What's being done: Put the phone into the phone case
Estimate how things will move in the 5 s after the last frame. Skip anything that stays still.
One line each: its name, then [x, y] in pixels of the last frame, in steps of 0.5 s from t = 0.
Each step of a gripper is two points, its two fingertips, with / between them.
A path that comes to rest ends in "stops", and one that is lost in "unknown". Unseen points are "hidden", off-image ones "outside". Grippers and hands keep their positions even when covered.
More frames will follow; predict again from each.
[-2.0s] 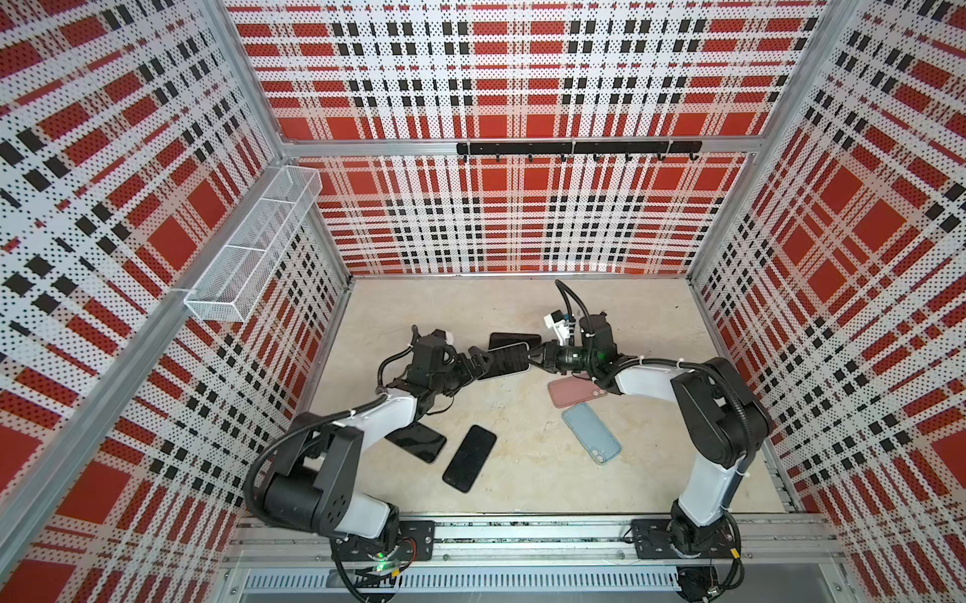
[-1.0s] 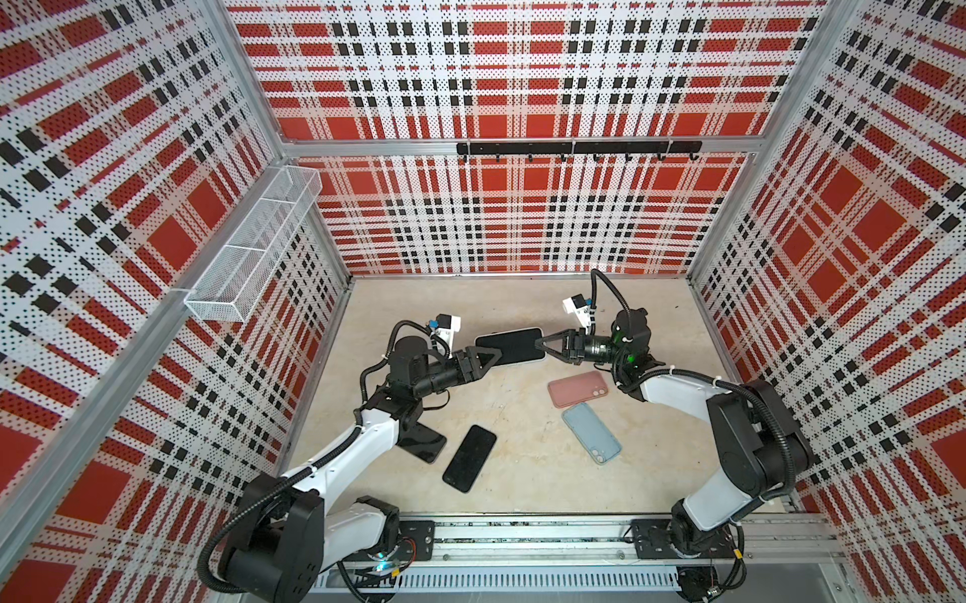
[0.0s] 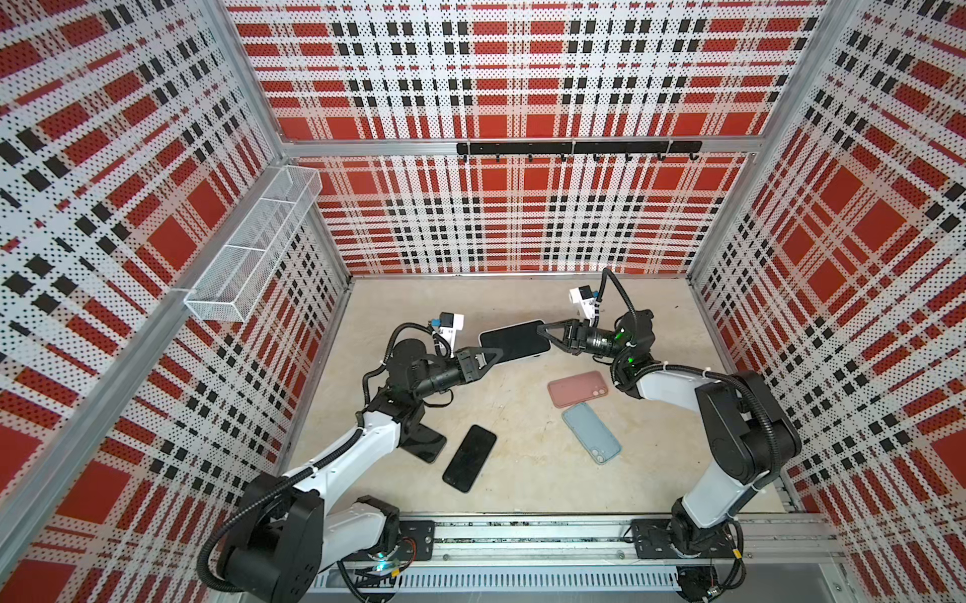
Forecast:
black phone with pale rim: [515, 341] [515, 341] [519, 333] [523, 326] [525, 321] [536, 333] [541, 346] [543, 348] [522, 347] [472, 365] [467, 366]
robot's left gripper: [500, 353]/[502, 353] [501, 352]/[502, 352] [501, 341]/[502, 340] [514, 336]/[514, 335] [514, 336]/[518, 330] [480, 320]/[505, 323] [508, 366]/[522, 369] [527, 371]/[528, 372] [517, 368]/[518, 368] [463, 381]/[465, 380] [463, 383]/[465, 381]
robot's right gripper: [537, 329]/[537, 329] [538, 324]/[538, 326] [546, 318]/[546, 323] [530, 319]/[529, 324] [529, 316]/[528, 317] [544, 322]/[544, 323] [542, 342]/[541, 343] [542, 344]/[541, 344] [553, 327]/[552, 330] [562, 332]/[569, 337] [562, 341]/[570, 346]

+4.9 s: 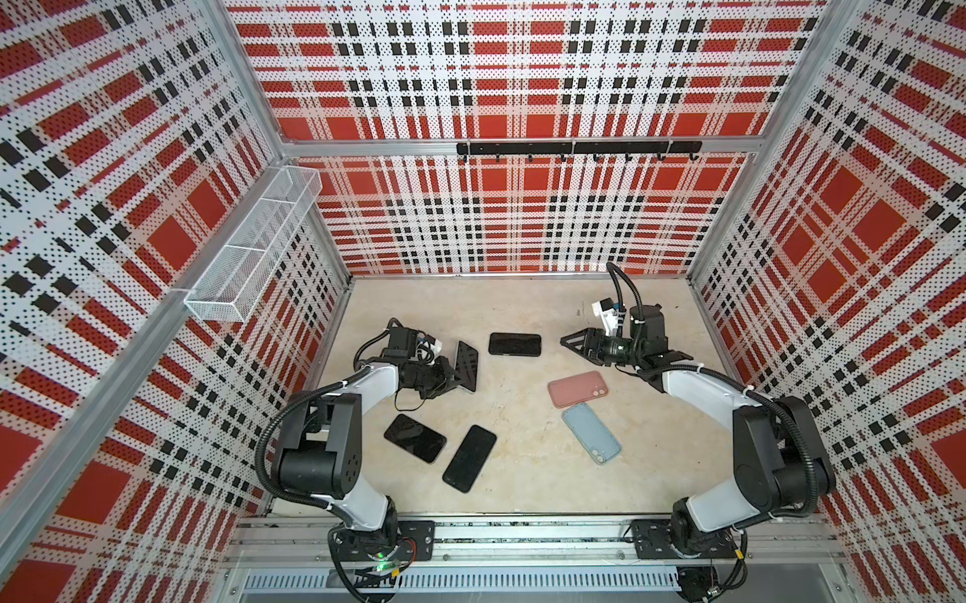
robot's left gripper: [462, 381]/[464, 380] [466, 385]/[468, 383] [453, 392]/[460, 387] [434, 386]/[451, 373] [392, 355]/[419, 338] [397, 376]/[428, 360] [385, 414]/[414, 386] [385, 468]/[408, 430] [404, 464]/[423, 427] [414, 460]/[429, 424] [415, 458]/[428, 431]
robot's right gripper: [562, 341]/[570, 346] [562, 341]/[570, 345] [563, 341]/[571, 345] [547, 354]/[559, 357] [480, 384]/[500, 384] [461, 389]/[481, 391] [472, 389]/[493, 390] [504, 365]/[526, 363] stops

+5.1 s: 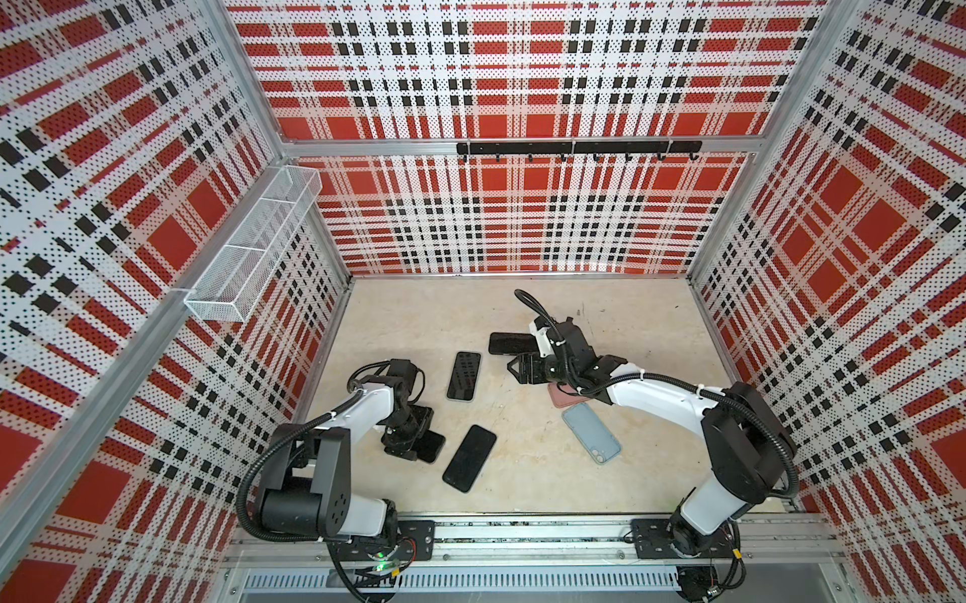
black phone: [415, 439] [420, 417] [439, 390] [472, 366] [488, 363] [495, 362] [507, 361] [567, 353] [625, 360] [633, 360] [634, 359]
robot's left gripper: [415, 458]/[427, 431] [420, 435]/[429, 407] [441, 405]/[449, 377] [475, 380]/[484, 354] [486, 377]/[495, 351] [490, 378]/[499, 352] [491, 370]/[507, 336] [465, 334]/[491, 312] [505, 374]/[536, 367] [534, 390]/[557, 387] [544, 393]/[558, 390]
robot's right gripper: [510, 366]/[531, 364] [520, 354]/[540, 352] [502, 363]/[514, 361] [492, 378]/[501, 379] [489, 371]/[494, 372] [493, 368]/[494, 368] [506, 365]/[507, 365] [561, 352]/[563, 352] [631, 363]/[632, 365] [639, 362]/[640, 364] [640, 360]/[640, 362]

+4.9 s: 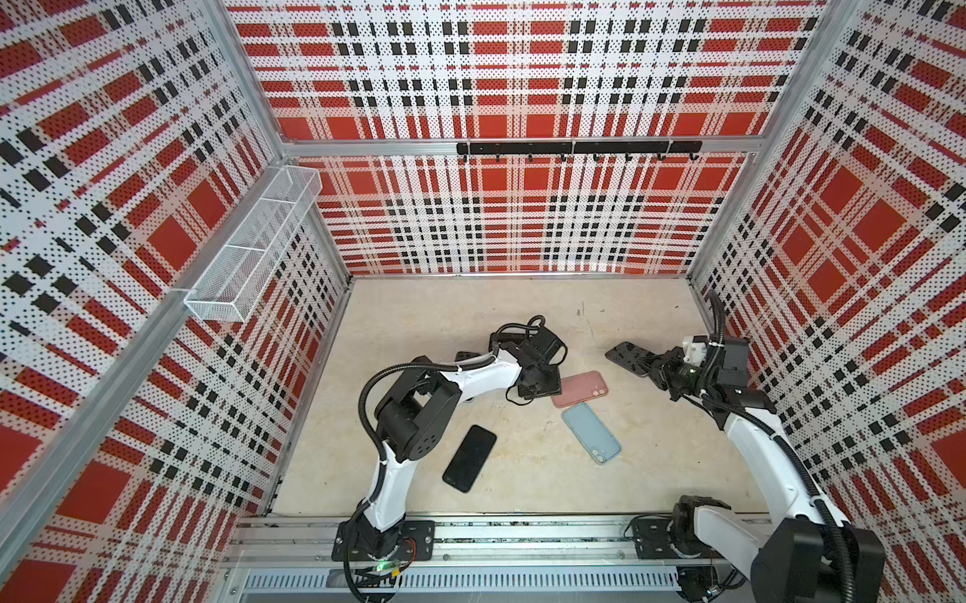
black phone: [634, 359] [634, 359] [621, 361] [587, 374] [555, 378] [530, 380] [526, 381] [522, 382] [519, 384] [520, 386] [528, 386]
pink phone case: [578, 389] [579, 389] [549, 376] [523, 386] [519, 387] [519, 387] [519, 387] [519, 387] [519, 387] [520, 387] [528, 387]
robot's left gripper: [542, 392]/[559, 389] [548, 389]/[550, 389] [513, 372]/[513, 372] [492, 377]/[495, 377] [475, 374]/[500, 368] [480, 379]/[507, 363] [490, 383]/[514, 366] stops
robot's right gripper: [640, 360]/[640, 362] [640, 360]/[641, 362] [630, 364]/[631, 366] [593, 376]/[594, 377] [556, 382]/[557, 383] [535, 378]/[536, 379] [531, 382]/[532, 383] [529, 386]/[530, 387] [527, 384]/[528, 385] [529, 384]/[536, 389] [538, 376]/[553, 383]

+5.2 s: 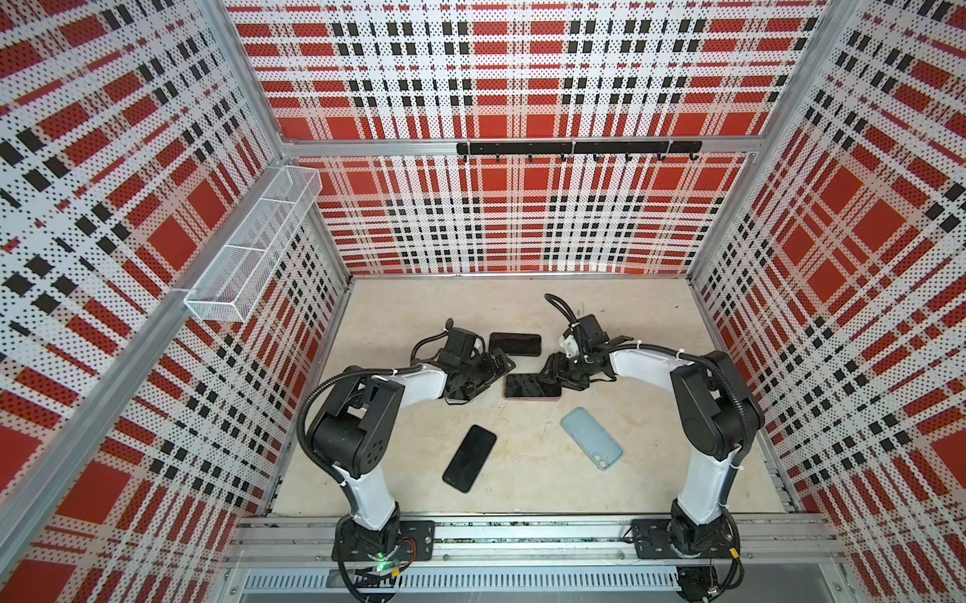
black phone: [533, 386] [537, 386] [537, 386] [536, 386] [534, 385] [534, 384] [531, 380] [529, 377] [530, 377] [536, 346] [533, 342]
pink phone case: [533, 387] [537, 387] [537, 387] [536, 387] [534, 387] [534, 385] [531, 382] [529, 378] [530, 378] [536, 348] [533, 343]
robot's left gripper: [490, 384]/[514, 366] [494, 386]/[518, 369] [500, 388]/[524, 372] [504, 386]/[528, 369] [505, 385]/[529, 369] [505, 384]/[529, 368] [504, 382]/[528, 365] [505, 382]/[528, 365] [504, 381]/[526, 364] [484, 342]/[501, 328] [521, 342]/[526, 337]
robot's right gripper: [541, 377]/[558, 383] [549, 370]/[573, 375] [557, 385]/[572, 389] [554, 387]/[563, 388] [543, 386]/[561, 388] [543, 382]/[558, 387] [541, 378]/[549, 385] [543, 375]/[546, 377] [546, 376]/[548, 378] [557, 346]/[558, 347] [557, 341]/[557, 342]

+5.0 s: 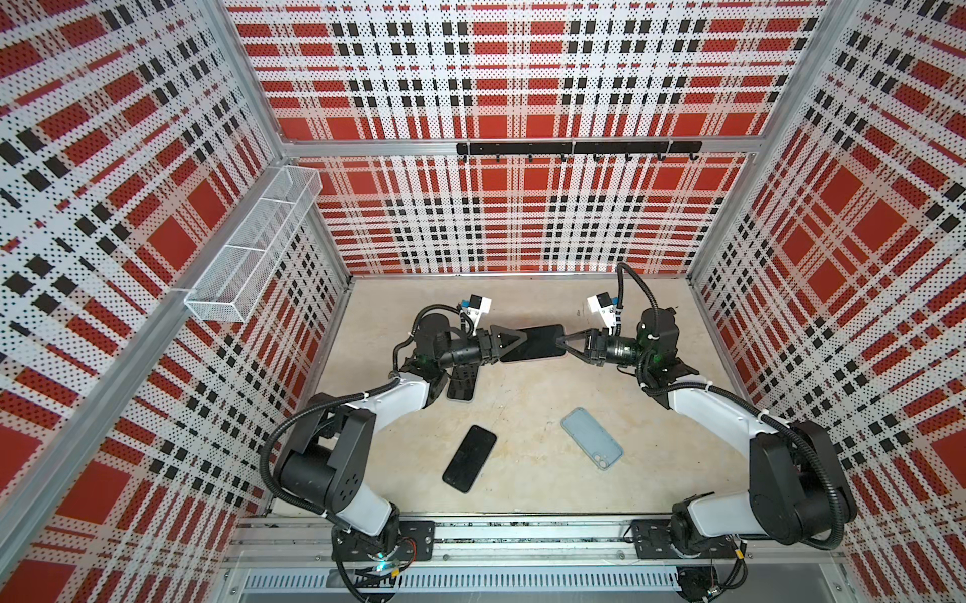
black phone: [533, 342] [537, 339] [543, 339] [545, 342] [543, 342] [545, 336] [546, 331] [546, 343] [545, 361] stops
pink phone case: [533, 344] [537, 339] [543, 341] [545, 344] [543, 342] [545, 337] [546, 332] [546, 344] [545, 362] stops
robot's left gripper: [519, 342]/[525, 337] [530, 342]/[531, 341] [536, 343]/[536, 342] [537, 345]/[537, 344] [536, 343]/[536, 342] [535, 344]/[537, 341] [525, 342]/[534, 338] [503, 312]/[528, 324] [523, 359]/[537, 371] [531, 369]/[535, 372] [536, 372]/[537, 372]
robot's right gripper: [557, 341]/[557, 342] [563, 338]/[563, 339] [567, 328]/[567, 331] [568, 328]/[569, 330] [563, 339]/[565, 342] [562, 345]/[563, 346] [566, 333]/[567, 334] [568, 342]/[569, 342] [564, 358]/[564, 358] [562, 359]/[563, 359] [575, 330]/[579, 332]

